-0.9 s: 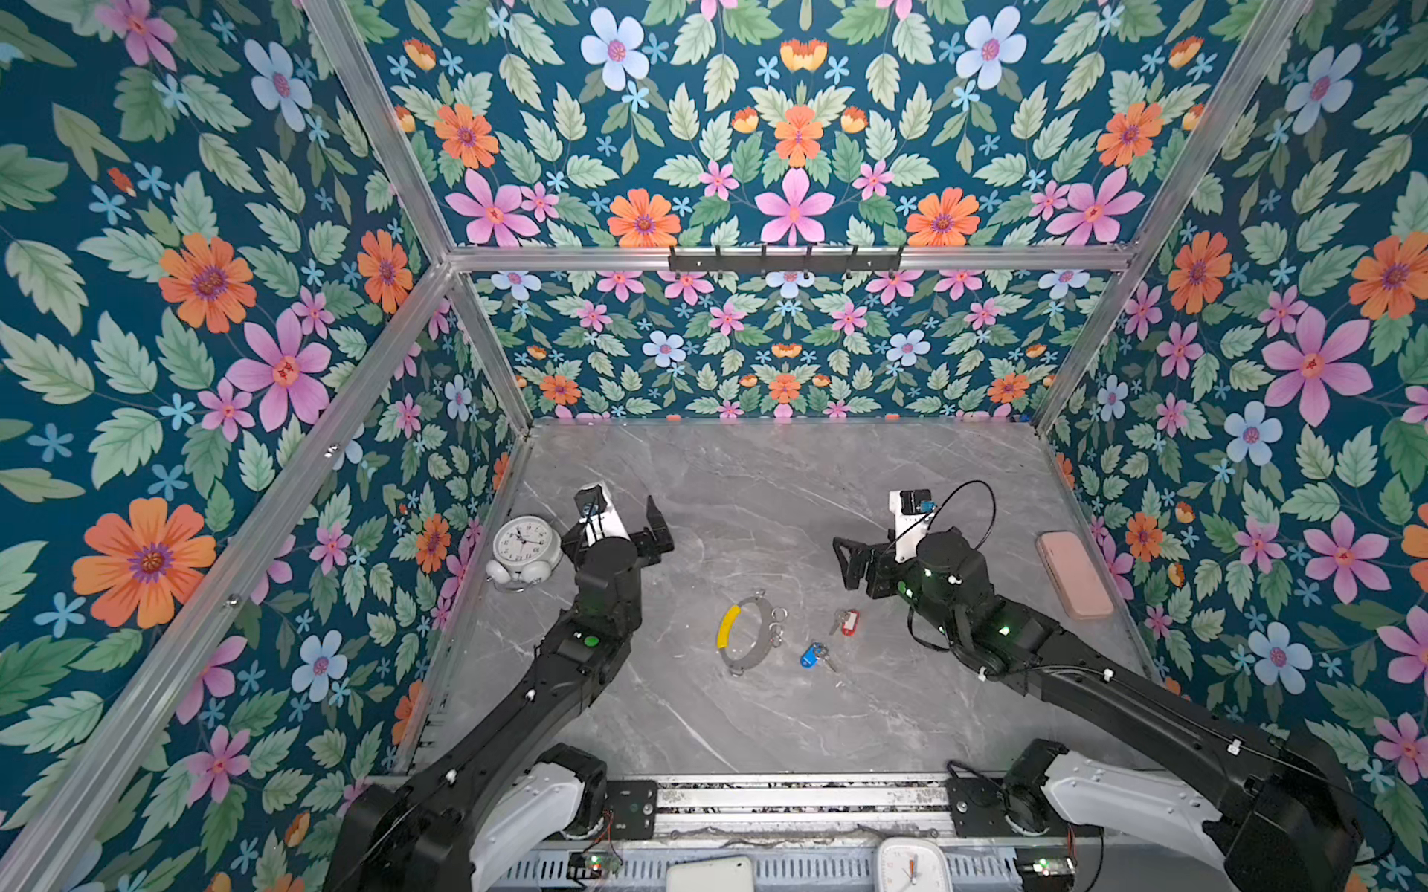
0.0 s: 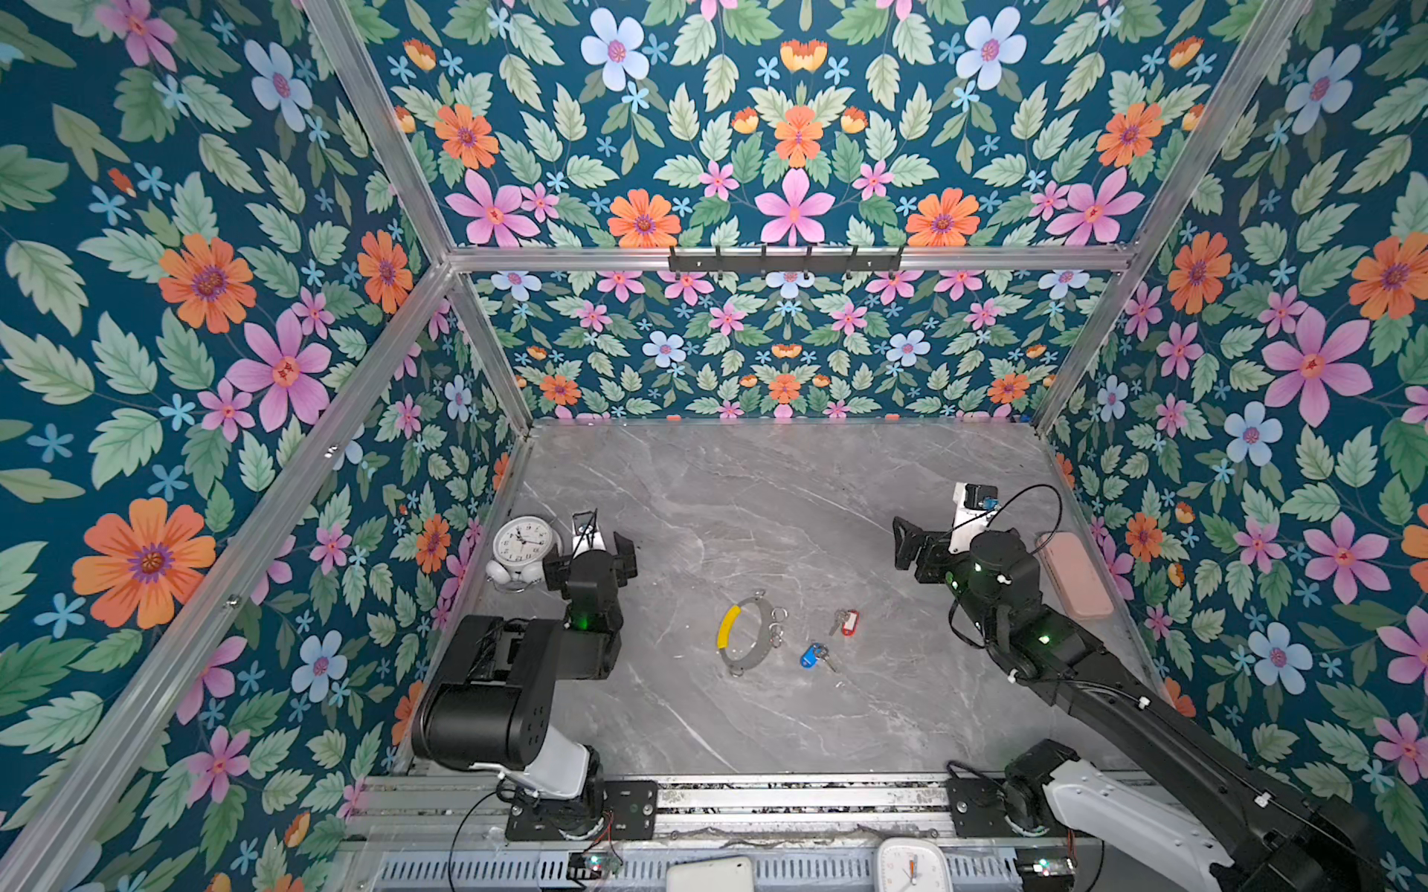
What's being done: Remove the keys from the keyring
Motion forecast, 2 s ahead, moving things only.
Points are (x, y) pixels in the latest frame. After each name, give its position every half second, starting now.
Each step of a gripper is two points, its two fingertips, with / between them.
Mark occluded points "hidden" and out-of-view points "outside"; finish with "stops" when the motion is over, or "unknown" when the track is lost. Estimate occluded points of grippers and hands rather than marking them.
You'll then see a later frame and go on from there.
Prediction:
robot's right gripper: (896, 522)/(952, 524) (955, 517)/(1015, 523) (956, 550)/(1011, 556) stops

